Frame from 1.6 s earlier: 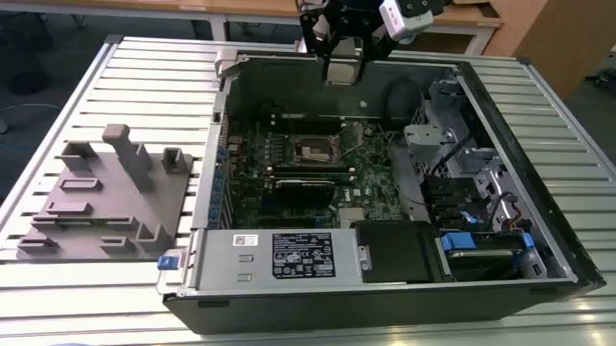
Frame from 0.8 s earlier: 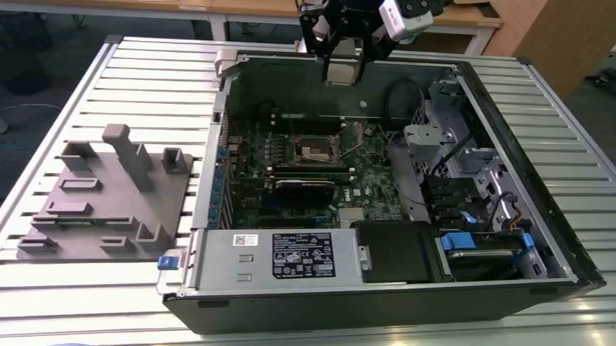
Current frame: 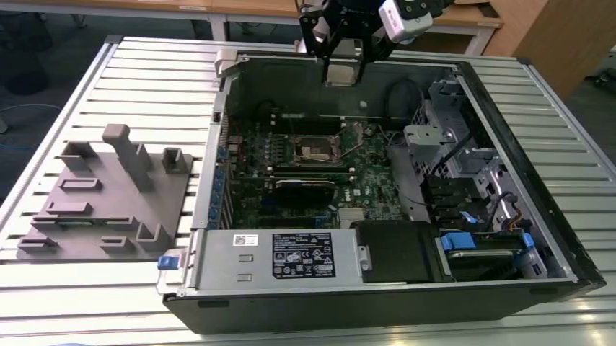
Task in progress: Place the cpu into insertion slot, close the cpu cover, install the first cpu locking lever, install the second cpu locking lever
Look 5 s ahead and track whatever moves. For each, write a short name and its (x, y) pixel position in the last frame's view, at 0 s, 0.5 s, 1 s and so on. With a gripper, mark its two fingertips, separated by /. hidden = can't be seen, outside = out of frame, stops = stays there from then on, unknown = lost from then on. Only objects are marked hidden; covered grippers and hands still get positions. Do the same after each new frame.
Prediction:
silver square CPU: (341, 74) (340, 75) (340, 77) (339, 79) (339, 81) (338, 82) (337, 84) (336, 86) stops
gripper: (354, 81)/(325, 79) (354, 81)/(325, 79) (354, 83)/(325, 81) (353, 86)/(324, 84) (353, 87)/(324, 85) (352, 88)/(323, 86) (351, 90)/(322, 88) (350, 91)/(321, 89) stops

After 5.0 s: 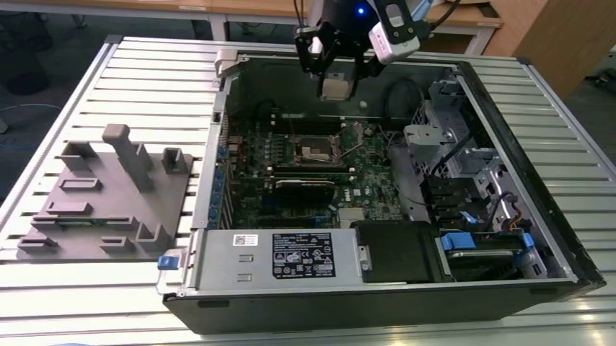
silver square CPU: (335, 89) (334, 91) (334, 92) (333, 93) (332, 95) (332, 97) (331, 100) (330, 104) (329, 105) stops
gripper: (348, 95)/(320, 93) (347, 97)/(319, 95) (346, 98)/(318, 97) (346, 99)/(318, 97) (346, 100)/(318, 98) (345, 103)/(317, 101) (344, 106)/(317, 104) (343, 108)/(316, 107) (342, 110)/(315, 109) stops

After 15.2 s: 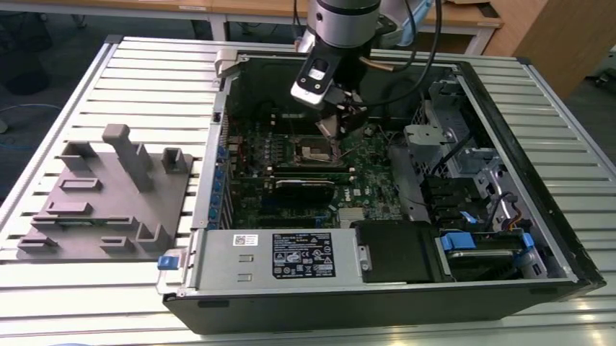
gripper: (340, 139)/(327, 122) (340, 140)/(329, 122) (339, 142)/(330, 123) (338, 143)/(331, 124) (337, 144)/(333, 125) (336, 146)/(334, 127) (335, 146)/(335, 128) (335, 146)/(335, 128) (335, 147)/(335, 128) stops

